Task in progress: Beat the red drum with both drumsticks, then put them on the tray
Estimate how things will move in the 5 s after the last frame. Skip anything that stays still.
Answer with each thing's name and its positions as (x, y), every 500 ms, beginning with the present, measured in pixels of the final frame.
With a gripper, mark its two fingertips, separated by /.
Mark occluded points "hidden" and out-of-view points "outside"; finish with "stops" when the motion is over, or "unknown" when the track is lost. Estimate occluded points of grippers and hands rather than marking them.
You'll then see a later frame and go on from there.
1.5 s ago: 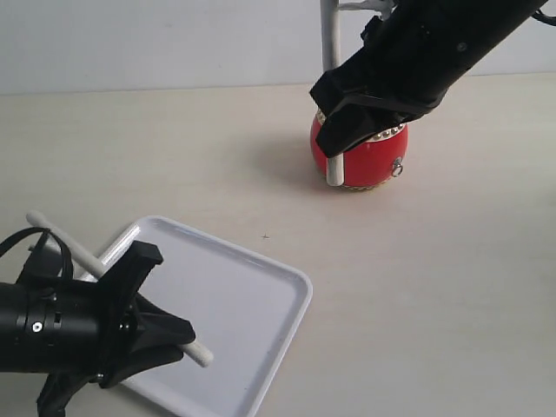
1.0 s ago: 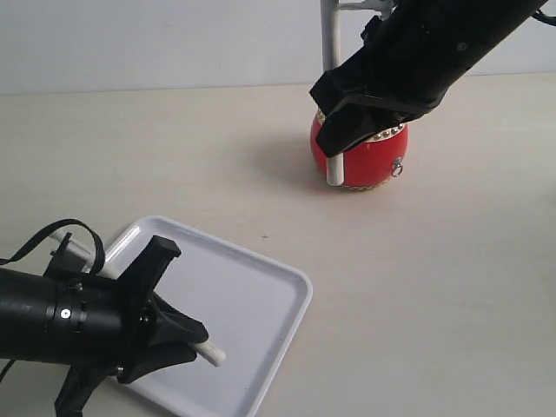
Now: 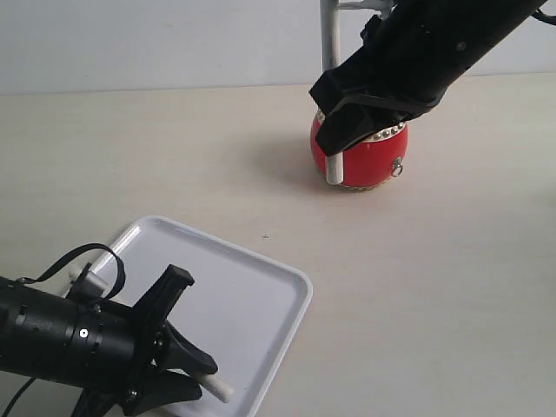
white wooden drumstick: (152, 334) (161, 334) (170, 333) (177, 332) stops
white wooden drumstick: (332, 80) (332, 89) (331, 99) (315, 132) (238, 235) (178, 232) (184, 271) (189, 281) (195, 284) (198, 287) (195, 292)
robot's left gripper: (203, 393)/(218, 368) (209, 407)/(236, 367) (258, 390)/(258, 389) (105, 180)/(105, 179) outside outside outside outside outside outside outside
robot's right gripper: (323, 146)/(336, 142) (323, 147)/(336, 142) (325, 142)/(338, 137) (330, 202)/(341, 195) (303, 318)/(309, 303) (233, 300)/(239, 287) (241, 324)/(248, 311) (244, 325)/(252, 310) (235, 302)/(242, 291) (285, 218)/(285, 217) (425, 269)/(426, 268)

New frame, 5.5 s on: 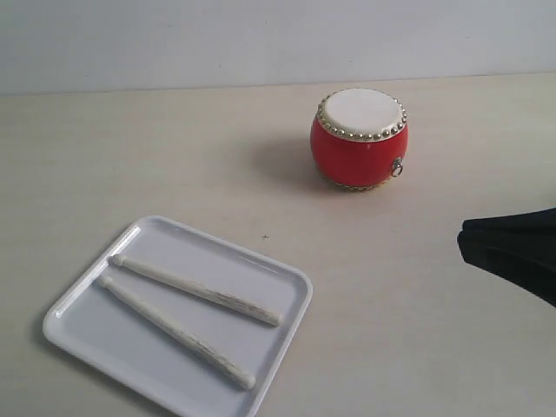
robot's right gripper: (458, 244)/(458, 243) (457, 243)/(458, 242) (458, 243)/(458, 242) (458, 243)/(458, 242) (458, 243)/(458, 242) (456, 245)/(457, 244) (456, 245)/(456, 245) outside outside outside outside

